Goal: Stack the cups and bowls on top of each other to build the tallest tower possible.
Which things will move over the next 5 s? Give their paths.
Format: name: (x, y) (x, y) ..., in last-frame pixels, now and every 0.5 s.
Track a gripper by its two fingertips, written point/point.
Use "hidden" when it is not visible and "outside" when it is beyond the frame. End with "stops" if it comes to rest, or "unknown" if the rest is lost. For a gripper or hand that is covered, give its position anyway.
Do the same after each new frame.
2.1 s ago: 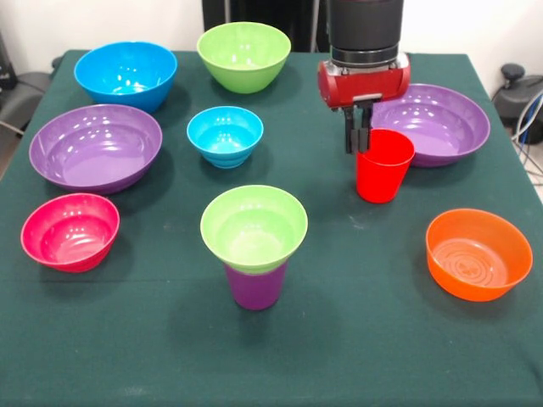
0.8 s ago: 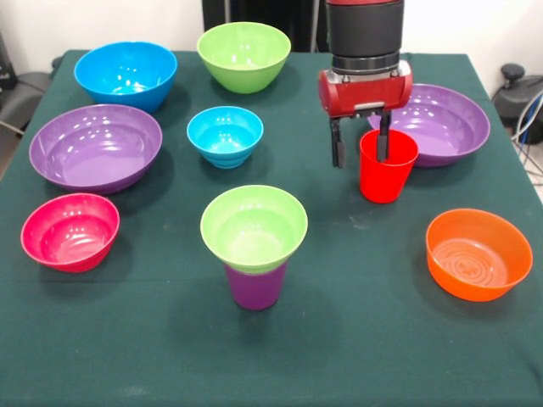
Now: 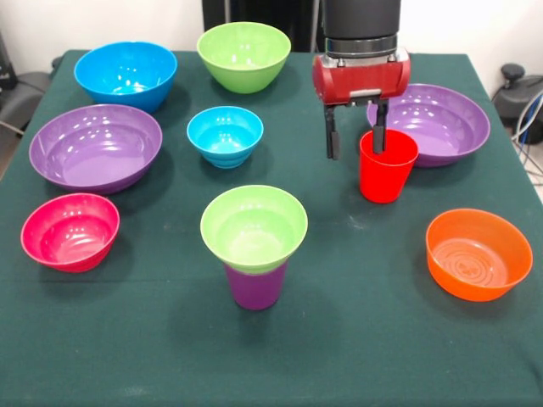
red cup: (387, 165) (387, 165) (387, 165) (387, 165) (370, 160) (364, 150) (365, 156) (365, 157) (357, 142) (347, 123) (335, 129)
gripper: (378, 152)/(345, 156) (382, 149)/(350, 153) (387, 150)/(356, 154) (373, 158)/(344, 163) (358, 161)/(330, 165) (353, 159)/(326, 162) (346, 159)/(345, 159) (345, 159)/(345, 159) (335, 136)/(335, 136) (325, 115)/(325, 115) (314, 125)/(314, 125)

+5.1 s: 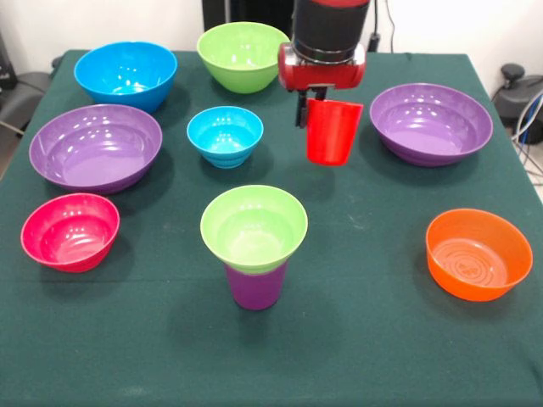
red cup: (333, 131) (320, 131) (332, 116) (344, 104) (351, 99) (345, 102) (345, 105) stops
gripper: (312, 126)/(312, 126) (299, 126)/(299, 126) (308, 112)/(308, 112) (333, 93)/(333, 93) (335, 94)/(335, 94) (324, 96)/(324, 96) (325, 103)/(325, 103) (328, 104)/(328, 104) (328, 104)/(328, 104) (337, 103)/(319, 106) (341, 102)/(315, 106)

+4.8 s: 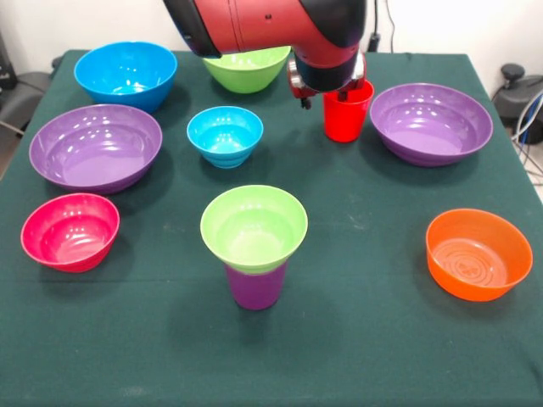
gripper: (341, 102)/(315, 106) (341, 102)/(314, 106) (337, 95)/(310, 98) (324, 75)/(296, 79) (319, 75)/(293, 78) (323, 106)/(296, 111) (329, 108)/(301, 114) (315, 86)/(285, 91) (318, 83)/(288, 88) (352, 85)/(324, 90) (365, 89)/(338, 94)

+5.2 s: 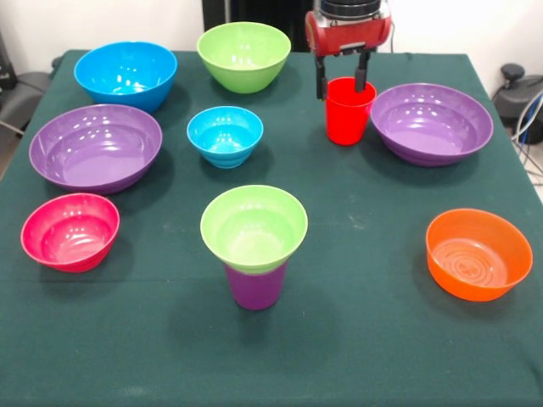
gripper: (358, 91)/(330, 96) (342, 93)/(314, 97) (335, 93)/(307, 97) (331, 95)/(303, 98) (323, 97)/(295, 100) (325, 99)/(298, 102) (322, 95)/(295, 98) (323, 87)/(296, 90) (330, 83)/(304, 86) (332, 83)/(306, 86) (319, 85)/(293, 87)

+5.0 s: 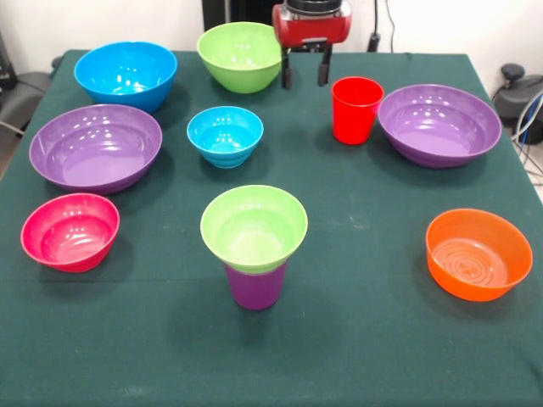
gripper: (321, 85)/(295, 87) (314, 85)/(287, 87) (321, 82)/(294, 84) (330, 78)/(303, 79) (332, 77)/(304, 78) (351, 76)/(323, 78) (364, 75)/(337, 78) (359, 77)/(332, 80) (359, 80)/(332, 83) stops

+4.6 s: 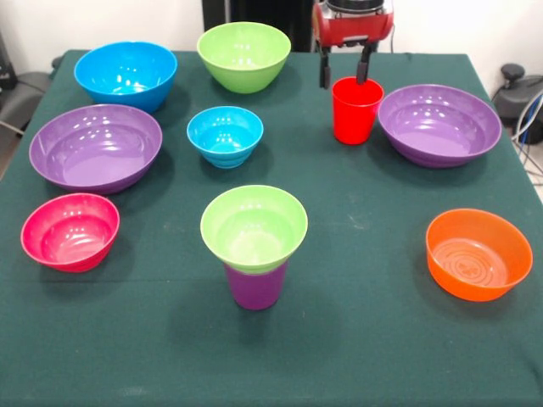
red cup: (356, 109) (356, 109) (356, 109) (356, 109) (356, 109) (357, 110) (355, 112) (345, 107) (343, 82) (367, 50) (368, 44)
gripper: (361, 83)/(334, 86) (356, 86)/(329, 89) (347, 92)/(320, 95) (347, 101)/(321, 104) (350, 105)/(324, 108) (339, 108)/(339, 108) (338, 108)/(338, 108) (323, 98)/(323, 98) (319, 71)/(319, 71) (348, 36)/(348, 36) (334, 29)/(334, 29)

